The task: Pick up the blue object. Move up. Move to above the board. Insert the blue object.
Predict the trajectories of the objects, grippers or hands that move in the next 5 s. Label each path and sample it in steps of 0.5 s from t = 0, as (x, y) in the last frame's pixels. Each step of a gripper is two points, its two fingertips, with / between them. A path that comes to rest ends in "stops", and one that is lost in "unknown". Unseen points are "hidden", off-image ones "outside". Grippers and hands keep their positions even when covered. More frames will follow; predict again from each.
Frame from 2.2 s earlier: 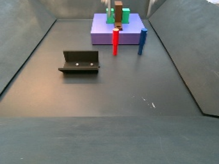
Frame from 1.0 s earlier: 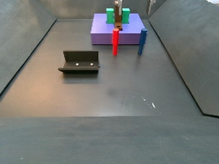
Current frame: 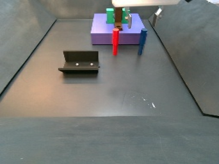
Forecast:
gripper: (129, 26)/(152, 25) (130, 32)/(153, 31) (130, 35)/(153, 34) (131, 36)/(153, 35) (132, 37)/(154, 36) (132, 37)/(154, 36) (132, 37)/(154, 37) (132, 37)/(154, 36) (138, 37)/(148, 36) (140, 36)/(150, 36) (140, 36)/(150, 36)

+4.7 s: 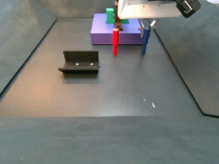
blue peg: (145, 40) (146, 38) (148, 26) (152, 11) hidden hidden hidden hidden hidden (118, 1) (117, 2)
gripper: (140, 36)/(150, 36) (140, 35)/(150, 35) (142, 24)/(153, 24) outside outside outside outside outside outside outside outside

